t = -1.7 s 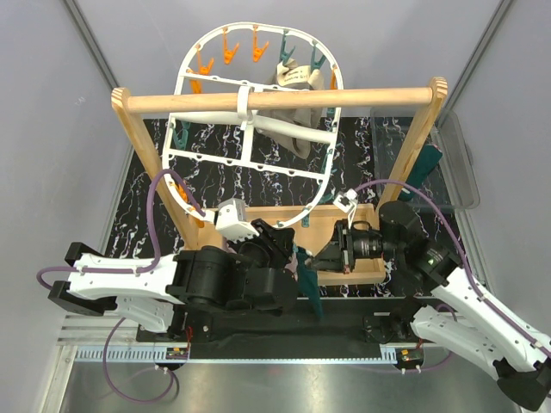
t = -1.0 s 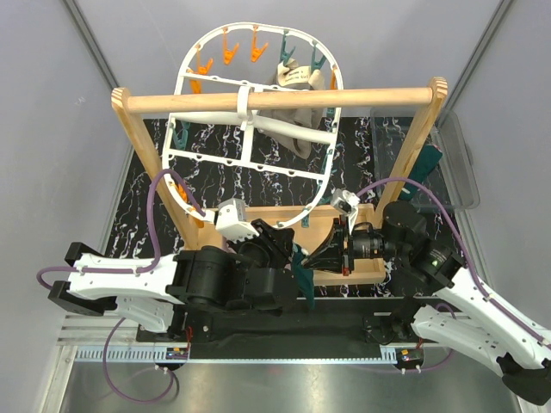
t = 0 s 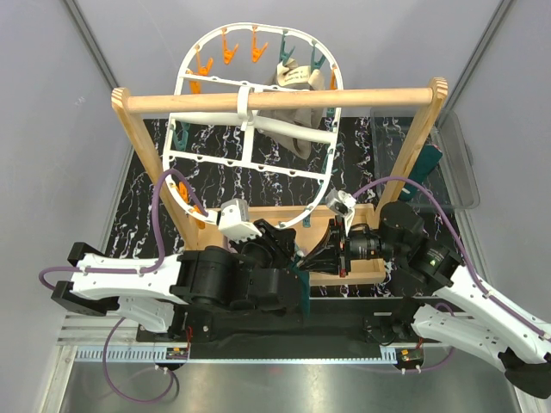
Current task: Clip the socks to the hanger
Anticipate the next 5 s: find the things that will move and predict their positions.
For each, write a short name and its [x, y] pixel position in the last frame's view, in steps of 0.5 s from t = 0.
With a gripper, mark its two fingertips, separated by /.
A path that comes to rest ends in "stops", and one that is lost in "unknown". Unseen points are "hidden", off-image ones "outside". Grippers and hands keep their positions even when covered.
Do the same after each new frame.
robot's right gripper: [299, 265]/[299, 265] [295, 262]/[295, 262] [292, 258]/[292, 258] [303, 261]/[303, 261] [302, 261]/[302, 261] [303, 262]/[303, 262] [299, 259]/[299, 259] [300, 257]/[300, 257] [298, 254]/[298, 254] [296, 251]/[296, 251] [296, 249]/[296, 249]

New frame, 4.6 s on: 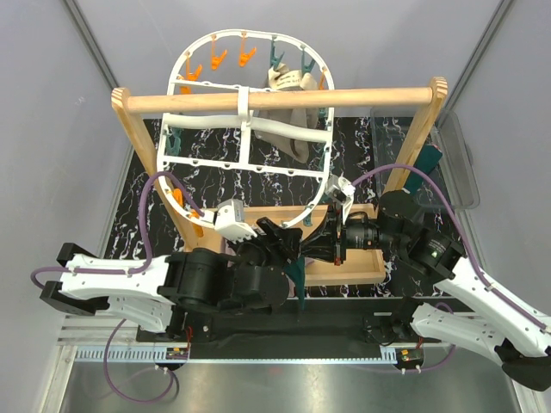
white oval clip hanger: [246, 129] [251, 131] [253, 135] [249, 137] [245, 139] [243, 139] [243, 139] [245, 139] stops
dark green sock: [294, 271] [297, 271] [295, 272] [291, 265] [294, 258] [305, 250] [309, 249] [301, 254] [293, 253] [305, 245] [329, 230]
pink sock: [265, 273] [266, 275] [266, 276] [269, 274] [270, 273] [269, 276] [268, 277] [264, 277] [260, 277] [265, 272] [285, 264]
grey and cream sock: [288, 113] [295, 114] [302, 117] [288, 118] [271, 118] [253, 117] [249, 118] [263, 116] [276, 117] [268, 119] [255, 123]
robot's left gripper: [278, 234]/[297, 228] [271, 240]/[296, 233] [266, 252]/[285, 255] [268, 274]/[278, 284] [283, 310]/[280, 326] [242, 272]/[231, 291] [213, 231]/[214, 244] [212, 227]/[215, 240] [206, 224]/[210, 236] [207, 224]/[211, 236] [213, 226]/[216, 239]
robot's right gripper: [295, 249]/[295, 249] [298, 252]/[299, 248] [301, 263]/[307, 246] [311, 250]/[321, 236] [324, 205]/[339, 194] [317, 180]/[338, 176] [329, 237]/[344, 224] [314, 286]/[328, 276] [282, 291]/[300, 279] [285, 262]/[285, 262] [328, 236]/[328, 236]

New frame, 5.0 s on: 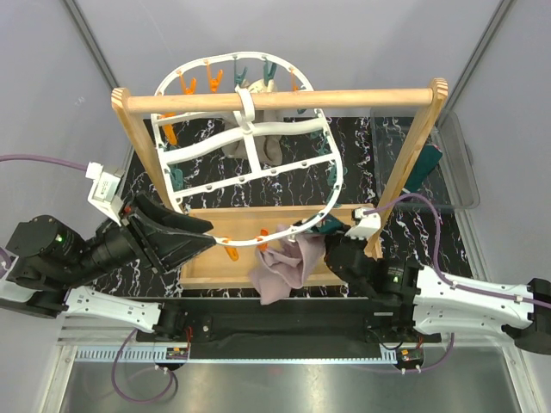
pink sock: [286, 264] [300, 262] [313, 261] [309, 262] stops
grey and cream sock: [255, 123] [245, 124] [236, 125] [235, 121] [235, 118] stops
robot's left gripper: [213, 226]/[216, 239] [258, 241]/[266, 261] [279, 247]/[292, 267] [280, 243]/[293, 263] [244, 220]/[255, 237] [243, 227]/[252, 241] [230, 246]/[235, 257] [239, 261]/[244, 269] [235, 251]/[254, 260] [247, 248]/[261, 254] [250, 243]/[266, 249]
robot's right gripper: [328, 236]/[328, 236] [369, 214]/[369, 214] [345, 231]/[370, 232] [338, 245]/[358, 240] [316, 270]/[319, 250] [246, 306]/[255, 286] [246, 275]/[262, 258] [257, 257]/[273, 242] [275, 252]/[286, 240] stops

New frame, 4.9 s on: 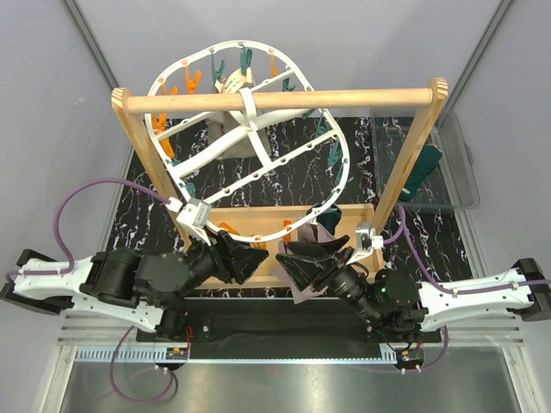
dark green sock: [327, 219] [329, 217] [334, 213] [337, 211] [336, 211] [335, 212] [335, 213] [337, 212] [336, 214] [334, 215] [333, 217]
grey and cream sock: [237, 116] [235, 115] [234, 119] [233, 120] [233, 120] [233, 120] [236, 119] [237, 117] [240, 112] [246, 110] [243, 109]
robot's left gripper: [249, 244]/[267, 251] [251, 237]/[266, 243] [258, 237]/[273, 243] [260, 236]/[275, 243] [259, 237]/[273, 243] [260, 239]/[274, 244] [267, 244]/[281, 248] [267, 240]/[281, 244] [269, 239]/[277, 241] stops
robot's right gripper: [278, 253]/[289, 243] [279, 253]/[290, 243] [281, 252]/[291, 243] [270, 257]/[280, 246] [278, 256]/[285, 245] [268, 265]/[276, 252] [269, 259]/[272, 255] [270, 258]/[272, 255] [271, 260]/[278, 252] [302, 249]/[321, 230] [372, 138]/[410, 126]

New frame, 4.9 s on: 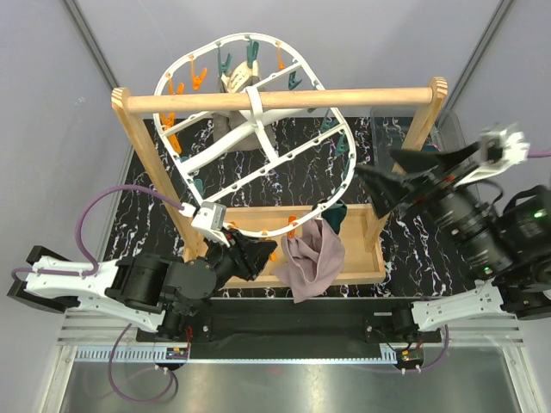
dark green sock: [418, 172] [418, 172] [418, 172] [418, 172] [418, 172] [418, 172] [418, 172] [415, 172] [421, 158] [442, 118] [445, 92]
robot's right gripper: [354, 165]/[387, 149] [465, 45]/[515, 49] [401, 16]/[460, 20] [501, 30]/[541, 46] [484, 121]/[502, 145] [428, 145]/[442, 166] [425, 149]/[440, 163] [416, 159]/[421, 162] [430, 144]/[430, 144] [458, 102]/[458, 102] [468, 67]/[468, 67]

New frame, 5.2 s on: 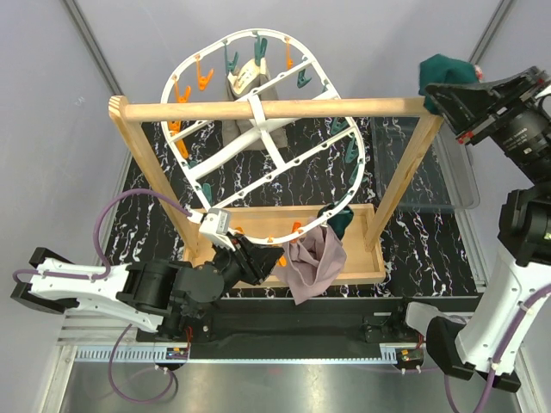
white oval clip hanger: [263, 133] [263, 134] [266, 134] [271, 135] [274, 137] [291, 145] stops
dark green sock: [337, 220] [339, 220] [342, 219] [340, 218] [346, 224] [356, 225] stops
dark green sock: [446, 79] [376, 160] [340, 265] [341, 306] [339, 304] [335, 298] [328, 291] [324, 289] [331, 304] [340, 311] [339, 311]
pink sock: [313, 262] [313, 262] [313, 262] [315, 262] [317, 262] [324, 263] stops
grey and cream sock: [252, 108] [252, 109] [253, 109] [253, 109] [256, 111] [282, 119] [284, 123] [285, 123] [281, 123] stops
robot's left gripper: [276, 248]/[282, 249] [278, 249]/[284, 250] [282, 250]/[288, 251] [284, 252]/[290, 252] [286, 254]/[292, 254] [300, 262]/[304, 261] stops
robot's right gripper: [430, 84]/[430, 84] [354, 180]/[354, 180] [341, 254]/[341, 254] [335, 297]/[335, 297] [347, 306]/[347, 306] [346, 301]/[346, 301] [339, 295]/[339, 295] [329, 287]/[329, 287] [345, 308]/[345, 308] stops

